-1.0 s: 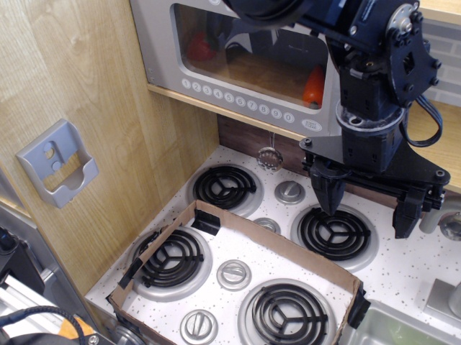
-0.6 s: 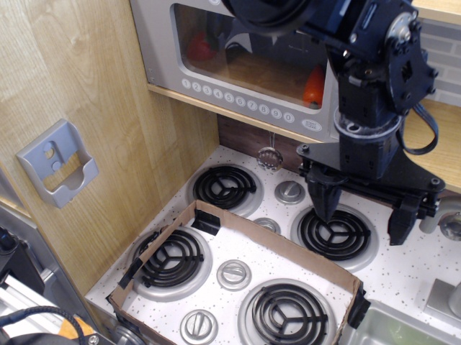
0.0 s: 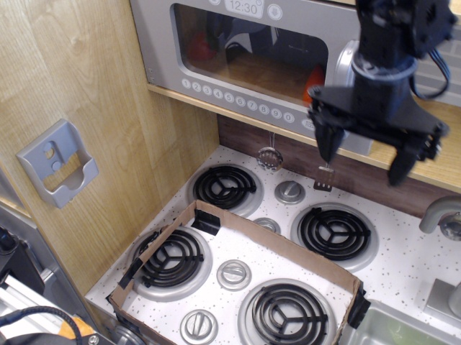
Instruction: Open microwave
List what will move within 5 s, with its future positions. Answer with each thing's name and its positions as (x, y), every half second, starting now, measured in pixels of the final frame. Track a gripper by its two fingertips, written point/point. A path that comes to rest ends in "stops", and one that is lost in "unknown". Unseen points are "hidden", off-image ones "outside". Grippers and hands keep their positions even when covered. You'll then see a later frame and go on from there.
grey microwave door: (258, 56) (258, 56) (258, 56) (258, 56) (258, 56) (253, 63) (247, 71) (245, 73) (246, 72) (246, 72) (241, 76)
black two-finger gripper: (327, 162)/(394, 185) (300, 130)/(361, 148) (290, 111)/(345, 129) (307, 96)/(361, 113) (315, 88)/(360, 102) (305, 118)/(335, 126) (294, 156)/(341, 164) (324, 196)/(397, 206) (426, 172)/(460, 190) (437, 146)/(453, 165) (377, 129)/(415, 155)

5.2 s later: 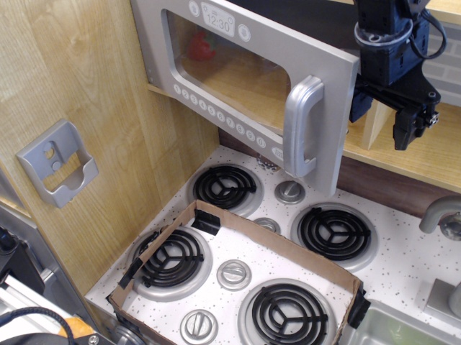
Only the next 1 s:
grey microwave door: (240, 77) (212, 95) (175, 115)
black two-finger gripper: (354, 122)/(400, 150) (299, 156)/(351, 181) (233, 184)/(286, 207)

